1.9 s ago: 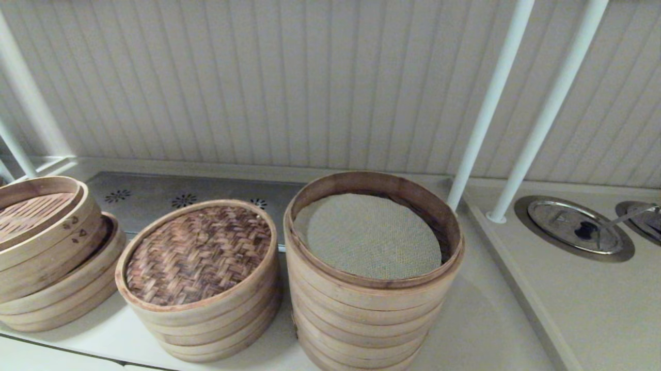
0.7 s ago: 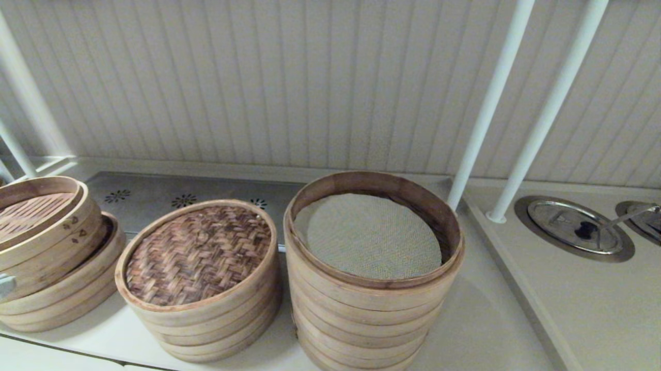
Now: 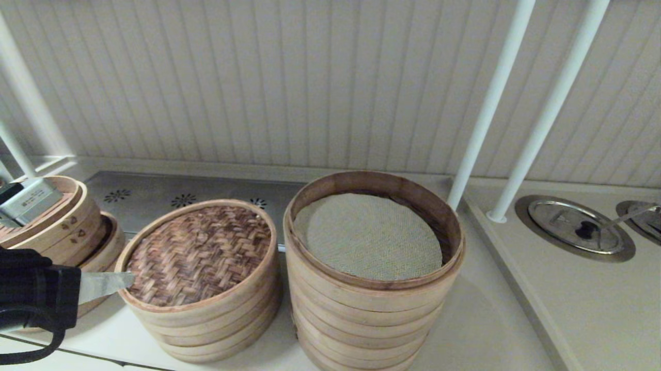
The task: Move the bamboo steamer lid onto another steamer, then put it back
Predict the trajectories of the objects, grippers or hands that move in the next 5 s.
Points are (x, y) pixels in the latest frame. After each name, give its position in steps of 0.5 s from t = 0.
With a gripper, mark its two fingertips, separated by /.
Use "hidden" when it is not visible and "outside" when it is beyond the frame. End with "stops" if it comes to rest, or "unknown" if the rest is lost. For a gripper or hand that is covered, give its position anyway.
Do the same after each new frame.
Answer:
robot's left gripper: (150, 278)/(151, 278) (155, 254)/(175, 255) (173, 244)/(211, 245) (185, 243)/(231, 247) (187, 235)/(237, 240) (183, 233)/(235, 240) (195, 228)/(235, 234) (218, 231)/(219, 231) (217, 228)/(218, 229) (216, 214)/(217, 214) (207, 224)/(226, 227)

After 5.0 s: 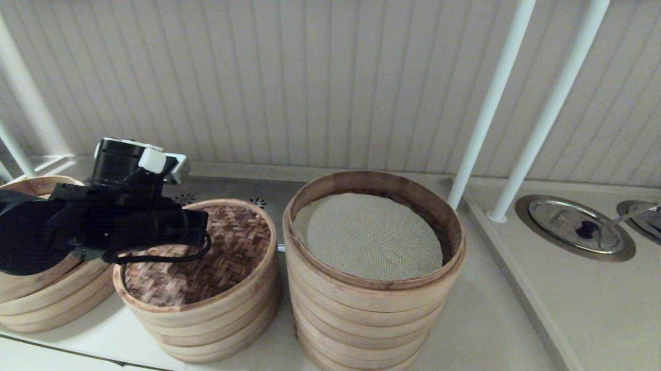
woven bamboo steamer lid: (198, 259) (198, 259) (198, 259) (198, 259) (196, 256) (192, 253) (191, 243) (192, 243) (190, 238) (185, 221) (169, 189)
robot's left gripper: (207, 224)/(226, 227) (203, 230)/(242, 237) (212, 235)/(247, 242) (228, 240)/(229, 240) (221, 241)/(222, 241) (215, 224)/(216, 225) (213, 214)/(214, 215) (216, 228)/(217, 228) (210, 209)/(212, 210) (204, 189)/(206, 189) (194, 152)/(196, 152)

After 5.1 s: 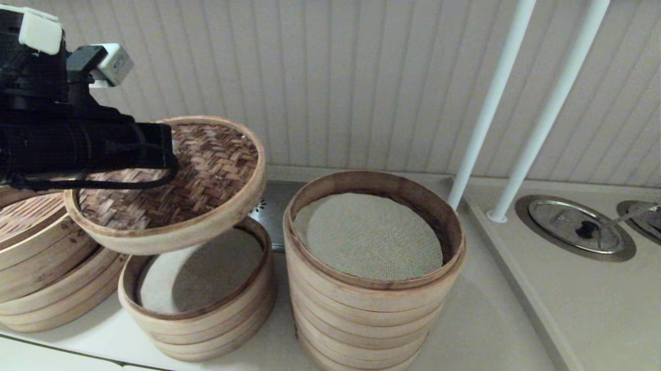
woven bamboo steamer lid: (166, 184) (195, 164) (265, 167) (337, 172) (362, 187) (373, 198) (384, 213) (383, 220) stops
robot's left gripper: (194, 147)/(195, 147) (215, 121)/(216, 121) (290, 121)/(291, 122) (355, 130)/(357, 131) (390, 145)/(392, 145) (402, 157)/(403, 157) (415, 169)/(417, 170) (409, 178)/(410, 178) (403, 177)/(405, 178) (403, 172)/(404, 173) (399, 165)/(400, 166)

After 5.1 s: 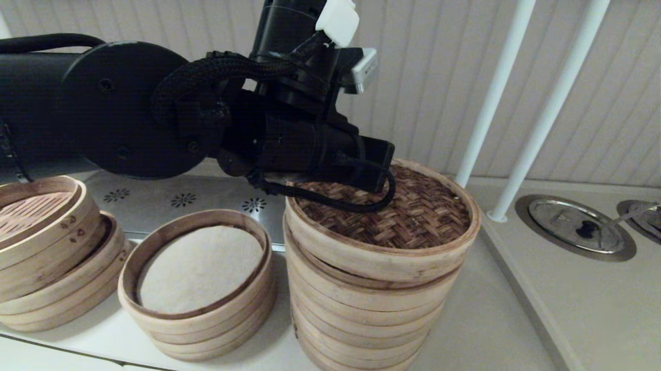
robot's left gripper: (399, 165)/(400, 165) (387, 161)/(407, 167) (380, 164)/(428, 181) (396, 169)/(415, 175) (401, 176)/(403, 176) (400, 170)/(401, 170) (407, 172)/(408, 173) (413, 180)/(414, 180) (414, 184)/(415, 185) (391, 172)/(428, 186) (350, 122)/(414, 137)

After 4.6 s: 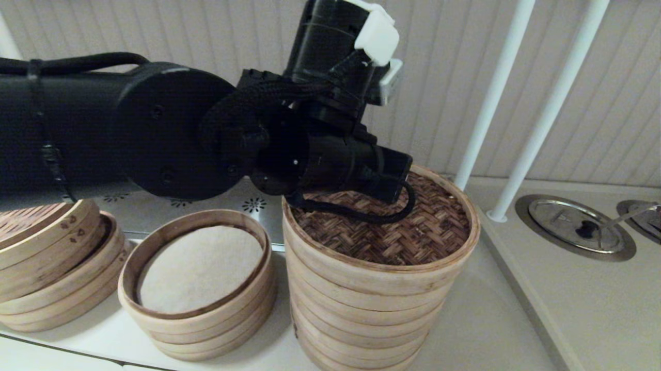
robot's left gripper: (388, 162)/(432, 177) (332, 117)/(398, 130) (227, 110)/(234, 111) (84, 179)/(86, 179) (91, 311)/(92, 311) outside outside outside outside stops

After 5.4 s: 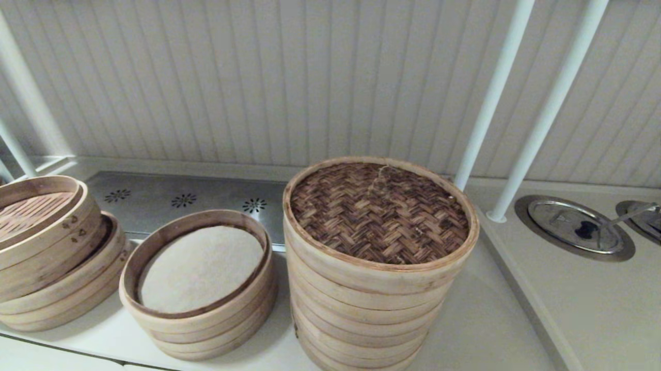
robot's left gripper: outside outside outside outside (11, 172)/(12, 172) (147, 129)/(148, 129) (312, 145)/(313, 146) (365, 179)/(402, 192) (380, 182)/(434, 206) (380, 186)/(436, 215) (385, 185)/(425, 206)

